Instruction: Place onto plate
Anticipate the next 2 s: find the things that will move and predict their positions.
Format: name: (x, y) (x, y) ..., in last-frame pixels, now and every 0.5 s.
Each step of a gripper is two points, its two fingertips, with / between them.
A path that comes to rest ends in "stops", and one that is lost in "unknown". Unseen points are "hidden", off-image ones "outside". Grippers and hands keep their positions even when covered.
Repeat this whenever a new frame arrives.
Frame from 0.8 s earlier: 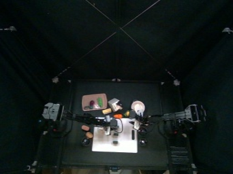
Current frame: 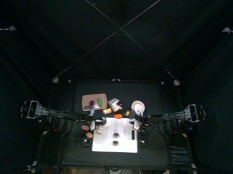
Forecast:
left gripper: (105, 125)/(105, 119) (92, 110)/(93, 105) (86, 106)/(88, 102) (88, 108)/(89, 104) (90, 109)/(91, 105)

